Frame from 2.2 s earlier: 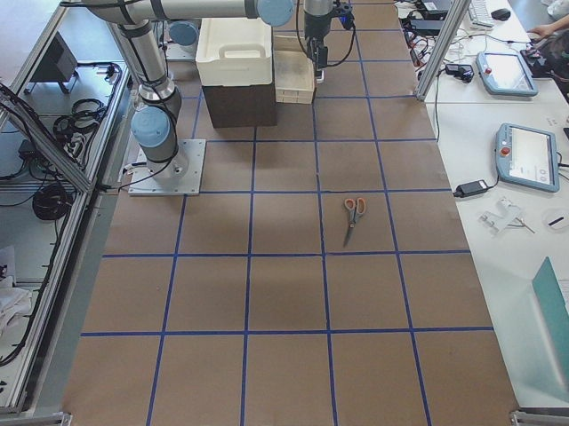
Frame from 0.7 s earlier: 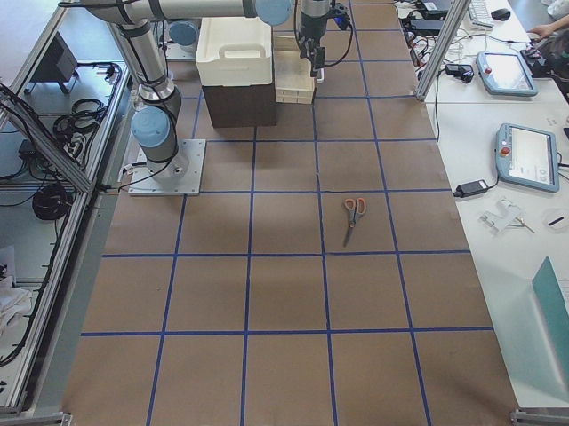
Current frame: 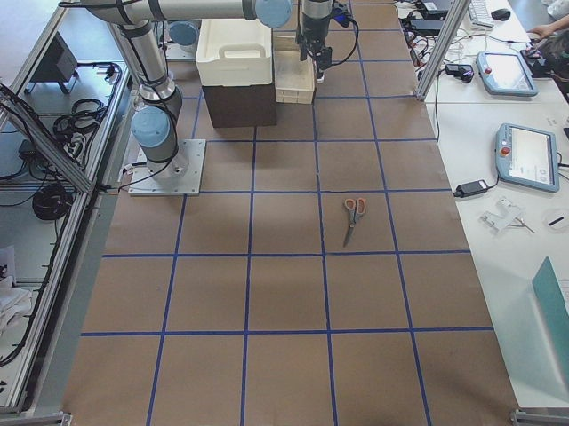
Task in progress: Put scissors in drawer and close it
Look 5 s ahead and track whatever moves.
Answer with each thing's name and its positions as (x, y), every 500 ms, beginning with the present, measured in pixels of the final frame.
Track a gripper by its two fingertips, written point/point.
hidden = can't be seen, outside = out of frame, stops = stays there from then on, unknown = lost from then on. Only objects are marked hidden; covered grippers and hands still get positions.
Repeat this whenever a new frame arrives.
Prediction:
robot's right gripper: (304, 61)/(319, 77) (306, 73)/(326, 87) (324, 115)/(349, 126) (340, 159)/(367, 167) (348, 187)/(375, 193) (347, 201)/(372, 207) (344, 209)/(369, 215) (343, 213)/(366, 219) (343, 215)/(364, 221) (345, 220)/(359, 223) (349, 220)/(356, 222)

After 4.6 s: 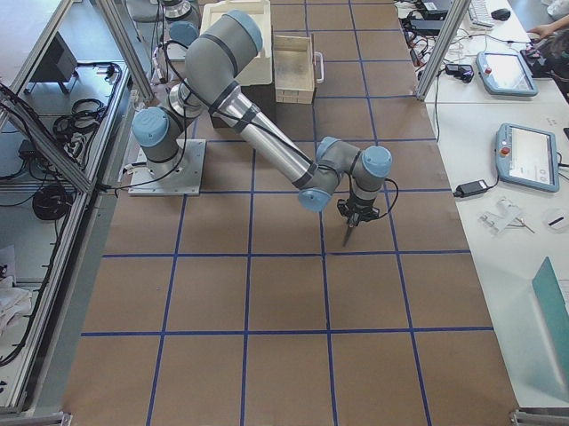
orange-handled scissors: (353, 216) (356, 205) (349, 170) (335, 122) (321, 73) (311, 56) (305, 57) (298, 58) (295, 62) (295, 68) (295, 69)
robot's right gripper: (348, 222)/(355, 224) (350, 216)/(358, 218) (353, 171)/(361, 172) (341, 113)/(349, 113) (319, 71)/(327, 72) (304, 58)/(311, 59) (295, 55)/(301, 56) (293, 60)/(299, 61) (292, 66)/(298, 67) (288, 59)/(306, 62) (296, 47)/(313, 56)

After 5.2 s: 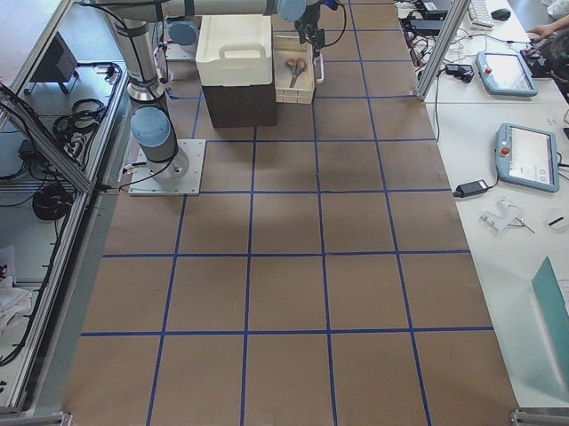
wooden drawer with white handle: (294, 69) (294, 69) (294, 69) (294, 69) (294, 69) (294, 69) (294, 69) (292, 69) (290, 68) (284, 68) (276, 67)
robot's left gripper: outside outside outside/(314, 12) (323, 22)/(327, 35) (333, 47)/(336, 61) (336, 62)/(337, 76) (330, 69)/(331, 83) (325, 67)/(326, 81) (321, 64)/(322, 78) (314, 59)/(315, 74) (307, 56)/(307, 71)
robot's right gripper: (303, 45)/(316, 57) (318, 64)/(323, 80) (315, 72)/(317, 89) (309, 65)/(312, 82) stops

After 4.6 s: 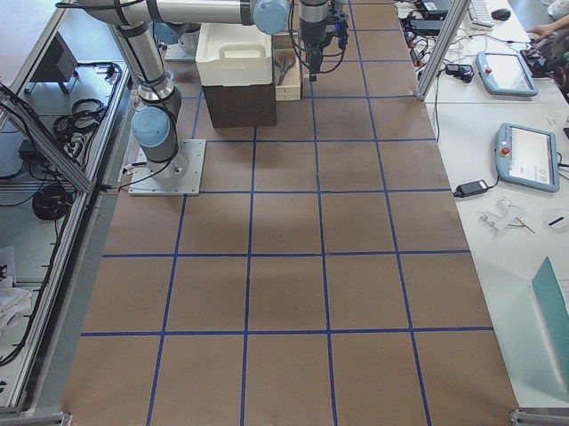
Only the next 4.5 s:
wooden drawer with white handle: (282, 67) (274, 67) (266, 67) (262, 67) (259, 67) stops
robot's left gripper: (312, 58)/(312, 73) (305, 56)/(305, 71) (298, 55)/(298, 70) (293, 55)/(292, 69) (289, 54)/(289, 68) (289, 52)/(289, 67) (303, 33)/(302, 47) (286, 0)/(285, 14) outside outside

